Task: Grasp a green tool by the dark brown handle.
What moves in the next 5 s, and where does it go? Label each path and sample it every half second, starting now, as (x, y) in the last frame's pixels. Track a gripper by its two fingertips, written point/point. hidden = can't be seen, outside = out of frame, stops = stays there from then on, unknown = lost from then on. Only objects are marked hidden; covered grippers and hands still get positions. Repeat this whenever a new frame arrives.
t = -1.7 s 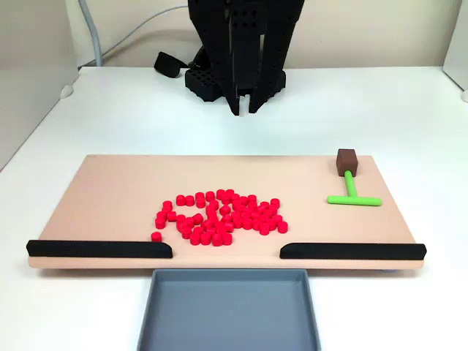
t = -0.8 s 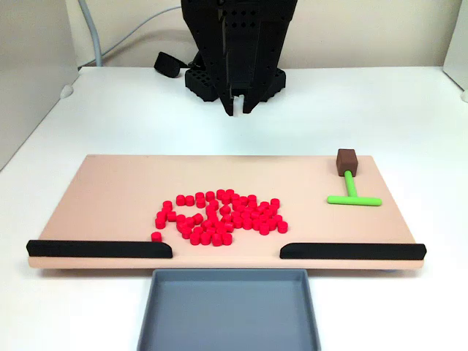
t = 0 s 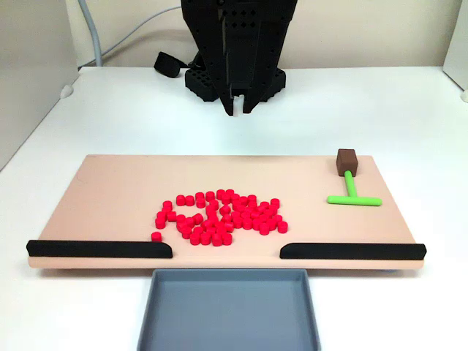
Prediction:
gripper: (236, 116)/(236, 116) (238, 117)/(238, 117) (256, 116)/(256, 116) (299, 108)/(299, 108) (320, 112)/(320, 112) (331, 111)/(331, 111) (335, 115)/(335, 115) (344, 123)/(344, 123) (337, 137)/(338, 137) (337, 142)/(349, 142) (338, 143)/(368, 145)

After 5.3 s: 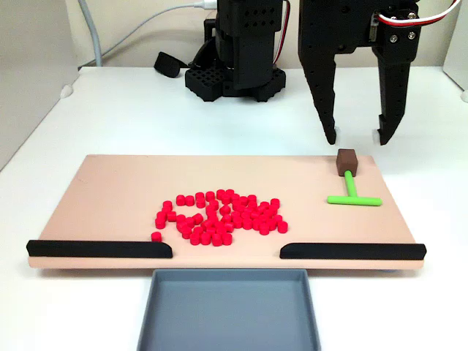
green T-shaped tool with brown handle: (351, 180) (351, 180) (351, 180) (351, 180) (350, 180) (350, 180) (352, 177) (329, 150) (270, 127) (218, 126) (219, 128)
gripper: (335, 147)/(366, 148) (331, 159)/(362, 160) (330, 163)/(355, 164) (333, 161)/(354, 162) (334, 163)/(353, 164) (333, 163)/(345, 163) (335, 162)/(347, 163) (316, 139)/(328, 139) (252, 115)/(264, 115) (206, 115)/(218, 115) (212, 116)/(224, 117)

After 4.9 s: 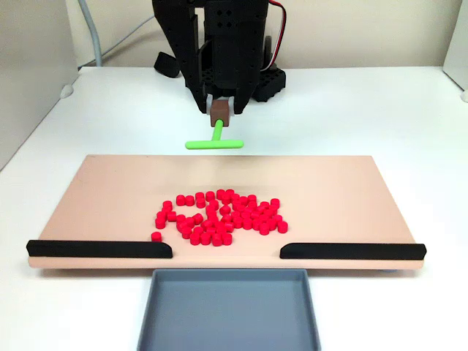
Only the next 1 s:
green T-shaped tool with brown handle: (217, 129) (226, 127) (236, 126)
gripper: (211, 116)/(223, 117) (225, 113)/(237, 113) (226, 113)/(238, 113)

